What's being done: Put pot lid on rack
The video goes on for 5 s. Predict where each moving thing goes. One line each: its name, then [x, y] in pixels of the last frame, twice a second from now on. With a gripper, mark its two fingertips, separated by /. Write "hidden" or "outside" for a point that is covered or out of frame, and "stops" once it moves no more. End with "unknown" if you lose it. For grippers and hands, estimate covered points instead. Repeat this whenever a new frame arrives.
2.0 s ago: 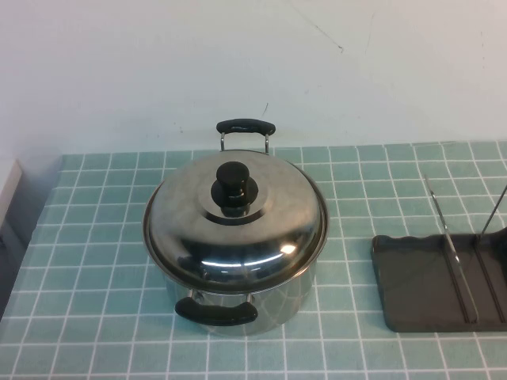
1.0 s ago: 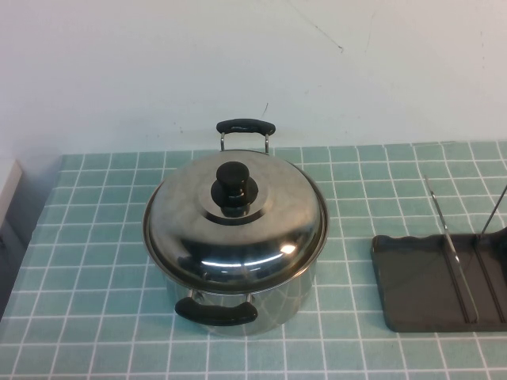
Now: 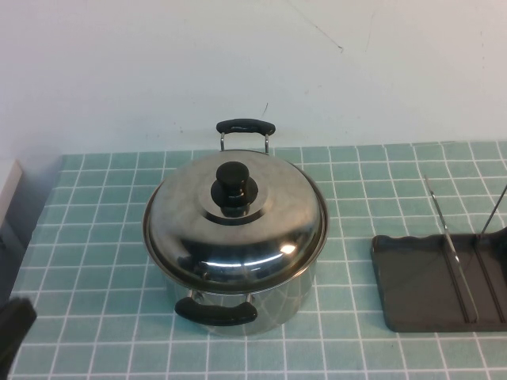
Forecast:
steel pot lid with black knob: [235, 217] [235, 217] [235, 217] [238, 219] [252, 215] [313, 191] [321, 177] [327, 171] [343, 182] [367, 181] [402, 163]
left gripper: [30, 307]/[6, 378] [120, 172]/[108, 242] [215, 162]/[220, 234] [233, 169]/[241, 216] [256, 165]/[268, 191] [300, 121]/[319, 143] [306, 104]/[325, 123] [309, 98]/[328, 117] [316, 109]/[338, 129] [316, 115]/[347, 139] [305, 112]/[355, 147]
right gripper: outside outside outside outside outside outside outside [443, 155]/[456, 139] [427, 150]/[446, 139] [416, 147]/[440, 140] [413, 147]/[438, 141]

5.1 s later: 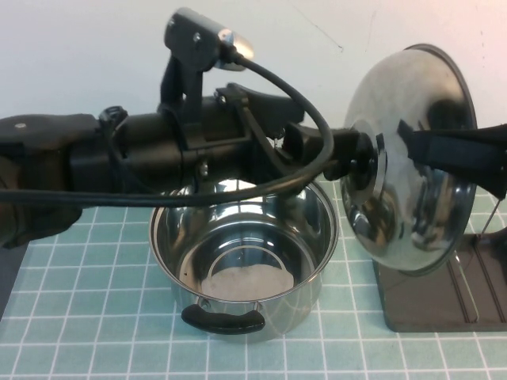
steel pot lid with black knob: [409, 160] [482, 135] [478, 184] [475, 199] [472, 215] [480, 223] stops
left gripper: [303, 111]/[356, 149] [242, 79]/[220, 173] [114, 172]/[127, 266] [98, 180]/[112, 280] [82, 188]/[97, 294] [48, 175]/[62, 304] outside outside outside outside outside
right gripper: [413, 147]/[437, 141] [483, 171]/[502, 163] [464, 203]/[486, 194] [461, 197]/[482, 184] [457, 191]/[477, 174] outside outside outside outside outside outside

